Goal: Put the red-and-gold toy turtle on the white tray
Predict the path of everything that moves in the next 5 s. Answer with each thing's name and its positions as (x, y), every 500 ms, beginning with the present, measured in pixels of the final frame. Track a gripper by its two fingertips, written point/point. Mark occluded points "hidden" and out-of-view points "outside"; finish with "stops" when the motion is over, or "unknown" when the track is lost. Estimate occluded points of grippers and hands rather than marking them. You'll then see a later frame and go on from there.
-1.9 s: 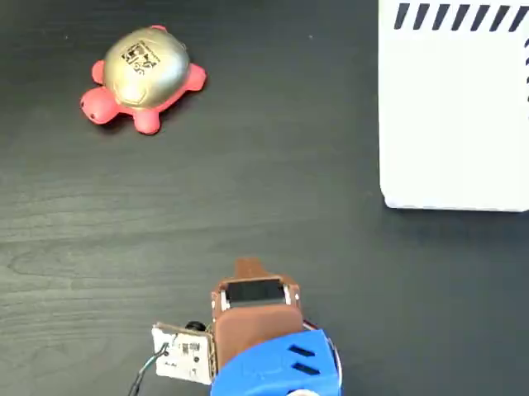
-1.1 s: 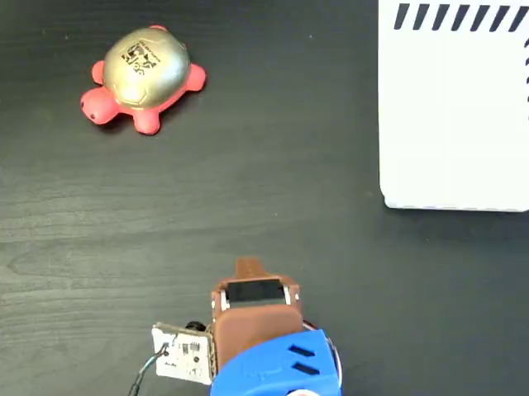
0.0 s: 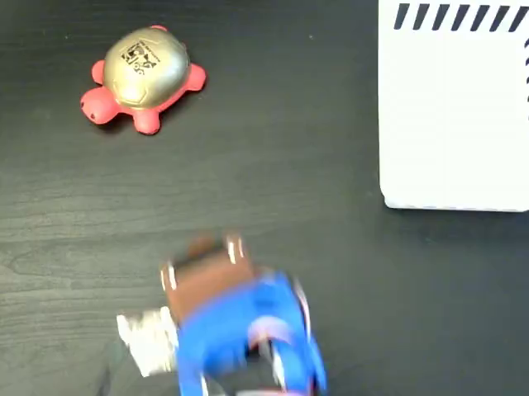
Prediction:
brown robot gripper: (203, 243)/(201, 237) (172, 123)/(168, 114) (149, 81)/(142, 58) (145, 76)/(129, 18) (155, 95)/(136, 14) (170, 102)/(153, 19) (169, 107)/(153, 25) (162, 109)/(143, 27) (159, 108)/(142, 37) (157, 107)/(142, 45) (152, 102)/(136, 39)

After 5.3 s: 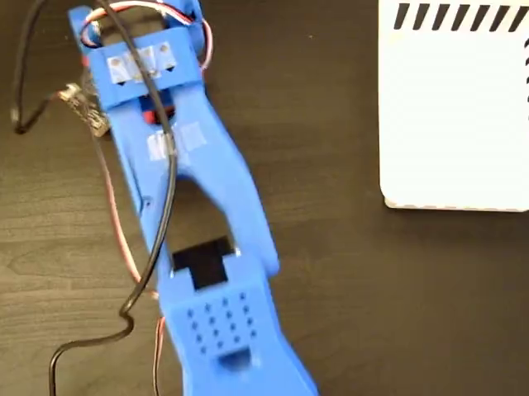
red-and-gold toy turtle: (140, 68) (162, 35) (289, 30) (427, 53) (459, 66) (473, 66) (472, 70) (466, 77) (460, 79) stops
brown robot gripper: (149, 99)/(132, 35) (174, 70)/(159, 6) (295, 69)/(296, 1) (426, 90)/(448, 15) (459, 98)/(485, 30) (472, 98)/(498, 32) (471, 102)/(497, 36) (470, 106)/(500, 28) (471, 108)/(505, 17) (417, 98)/(444, 16) (300, 73)/(309, 14)

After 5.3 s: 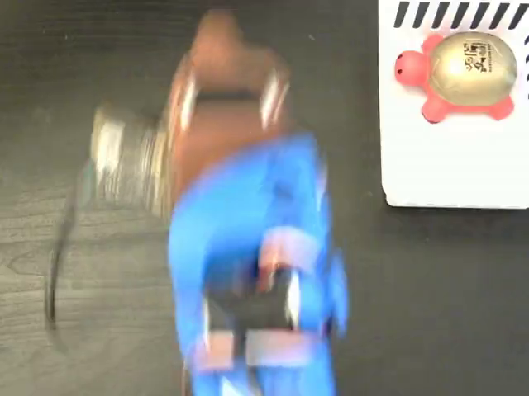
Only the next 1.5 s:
brown robot gripper: (222, 56)/(218, 12) (233, 209)/(231, 199) (235, 263)/(234, 257) (241, 263)/(240, 257)

